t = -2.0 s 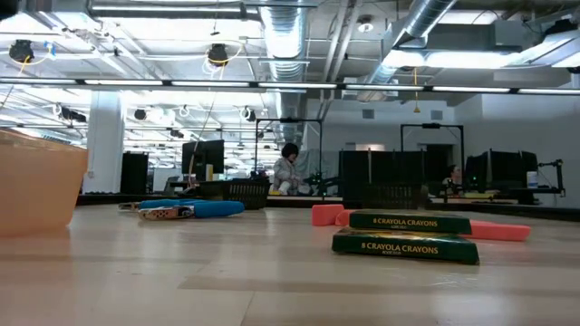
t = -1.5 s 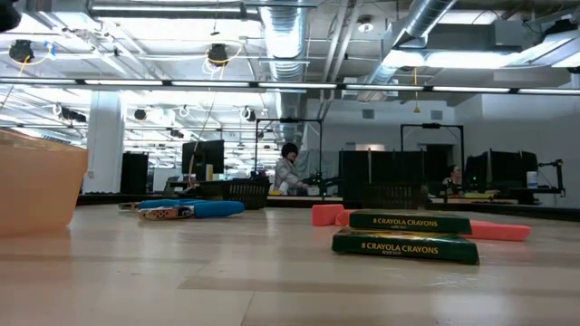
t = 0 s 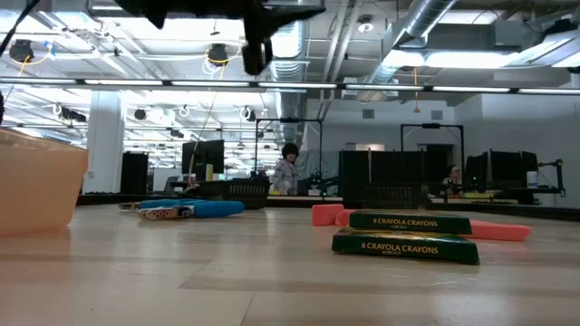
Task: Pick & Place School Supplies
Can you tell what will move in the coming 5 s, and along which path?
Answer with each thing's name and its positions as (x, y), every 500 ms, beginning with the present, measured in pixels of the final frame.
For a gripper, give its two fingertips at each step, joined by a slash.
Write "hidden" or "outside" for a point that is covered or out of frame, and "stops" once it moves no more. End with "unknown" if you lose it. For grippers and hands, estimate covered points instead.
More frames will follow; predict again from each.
green and yellow crayon box: (408, 221) (408, 221) (408, 221) (408, 221) (408, 221) (408, 221) (410, 220) (440, 202) (472, 196) (472, 196) (455, 194)
green and yellow crayon box: (403, 243) (403, 243) (403, 243) (403, 243) (403, 243) (403, 243) (402, 243) (382, 241) stops
robot's left gripper: (326, 9)/outside (325, 34)/(322, 16) (323, 50)/(322, 34) (321, 46)/(320, 29) (319, 38)/(317, 19) (312, 53)/(311, 35) (311, 57)/(310, 39) (307, 66)/(307, 48) (307, 66)/(307, 48) (245, 95)/(242, 77) (282, 90)/(278, 79)
robot's right gripper: outside (396, 17)/(410, 26) (403, 77)/(403, 78) (415, 143)/(416, 143) (392, 154)/(392, 154) (405, 185)/(405, 185) (437, 230)/(437, 230) (472, 270)/(472, 270) (481, 284)/(481, 284) (479, 280)/(479, 280) (468, 257)/(468, 257)

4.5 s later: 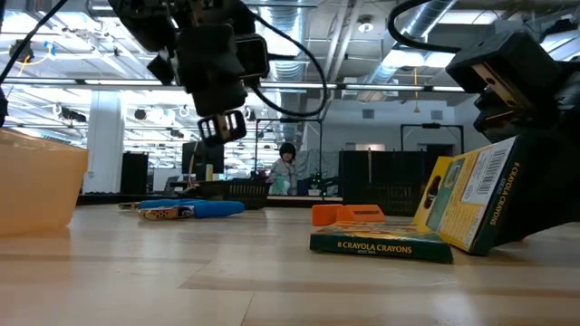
green and yellow crayon box: (472, 196) (455, 194) (438, 193) (425, 206) (414, 218) (416, 217) (416, 217) (430, 206) (453, 195) stops
robot's left gripper: (245, 95)/(242, 77) (282, 90)/(278, 79) (335, 108)/(332, 99) (354, 103)/(352, 95) (341, 113)/(339, 105) (342, 111)/(339, 103) (342, 110)/(340, 101) (342, 110)/(340, 100) (342, 110)/(339, 100) (339, 113)/(334, 103) (375, 144)/(367, 128)
robot's right gripper: (479, 280)/(479, 280) (468, 257)/(468, 257) (448, 247)/(449, 247) (436, 241)/(436, 241) (442, 248)/(442, 248) (454, 265)/(454, 265) (460, 281)/(460, 281) (486, 304)/(486, 304) (487, 306)/(487, 306) (479, 302)/(479, 302) (475, 298)/(475, 298)

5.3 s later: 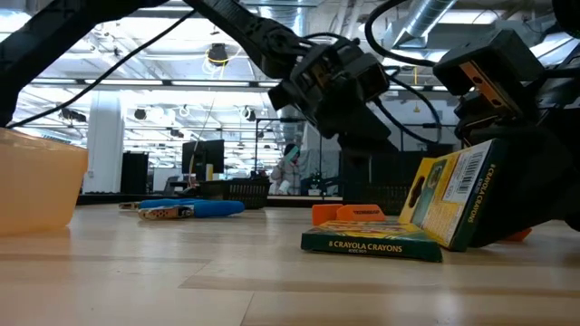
green and yellow crayon box: (455, 196) (455, 196) (455, 196) (453, 195) (449, 194) (442, 193) (437, 177) (413, 161) (400, 143) (390, 111) (353, 84)
green and yellow crayon box: (372, 240) (372, 240) (372, 240) (372, 240) (372, 240) (363, 239) (356, 239) stops
robot's left gripper: (394, 149)/(387, 133) (399, 159)/(391, 145) (403, 182)/(396, 168) (420, 164)/(412, 149) (427, 160)/(418, 145) (431, 187)/(425, 175) (432, 182)/(431, 181) (420, 110)/(420, 109) (402, 105)/(401, 105) (393, 73)/(393, 73) (358, 51)/(358, 51)
robot's right gripper: (468, 294)/(468, 294) (462, 291)/(462, 291) (461, 290)/(461, 290) (460, 290)/(460, 290) (452, 288)/(452, 288) (448, 287)/(448, 287) (448, 287)/(448, 287) (445, 285)/(445, 285) (445, 284)/(445, 284) (441, 279)/(441, 279) (440, 278)/(440, 278)

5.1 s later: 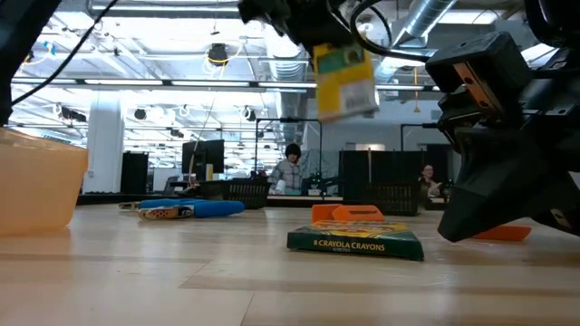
green and yellow crayon box: (345, 79) (238, 40) (145, 31) hidden hidden hidden hidden hidden hidden hidden hidden
robot's left gripper: (350, 41)/(350, 41) outside outside outside outside outside (77, 5)/outside outside (261, 31)/(261, 30) (283, 37)/(283, 37) (338, 50)/(338, 49)
robot's right gripper: (440, 278)/(440, 278) (432, 272)/(432, 272) (431, 272)/(431, 272) (427, 270)/(427, 270) (421, 271)/(421, 271) (409, 245)/(409, 245) (390, 184)/(398, 196) (354, 65)/(354, 66) outside outside outside

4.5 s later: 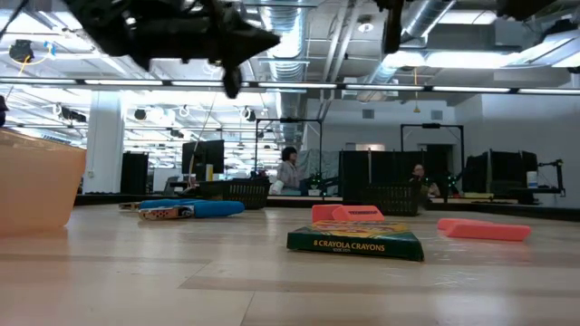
green and yellow crayon box: (356, 239) (356, 239) (356, 239) (356, 239) (356, 239) (356, 239) (356, 233) (355, 224) (354, 214) (363, 223) (377, 241)
robot's left gripper: (283, 37)/(283, 37) (338, 50)/(338, 49) (334, 111)/(334, 111) (317, 180)/(316, 180) (317, 186)/(317, 186) (315, 213)/(315, 212) (322, 209)/(322, 208) (301, 239)/(301, 239) (294, 260)/(294, 260) (296, 273)/(296, 273) (308, 217)/(308, 217)
robot's right gripper: outside outside (375, 21)/(375, 21) stops

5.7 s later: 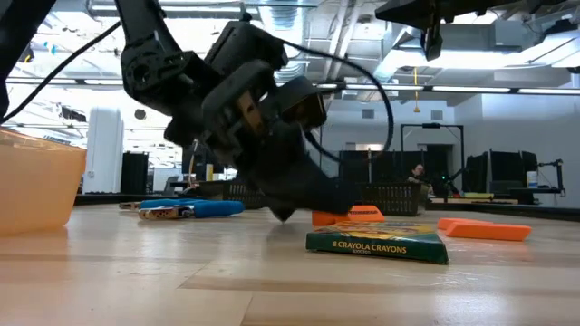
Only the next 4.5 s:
green and yellow crayon box: (377, 241) (373, 233) (360, 224) (326, 215) (347, 223) (349, 231) (350, 237) stops
robot's left gripper: (347, 210)/(347, 209) (336, 237)/(336, 237) (288, 278)/(288, 278) (289, 280)/(289, 280) (287, 265)/(287, 265) (300, 183)/(300, 183) (311, 99)/(312, 94) (299, 118)/(301, 108) (284, 132)/(285, 121) (284, 131)/(286, 121)
robot's right gripper: (374, 26)/(374, 26) (374, 26)/(374, 26) (374, 31)/(374, 31) (374, 32)/(374, 32) (375, 32)/(375, 32) (409, 76)/(409, 76) (406, 127)/(407, 138) (370, 214)/(377, 232) (356, 214)/(363, 232) (357, 215)/(363, 232)

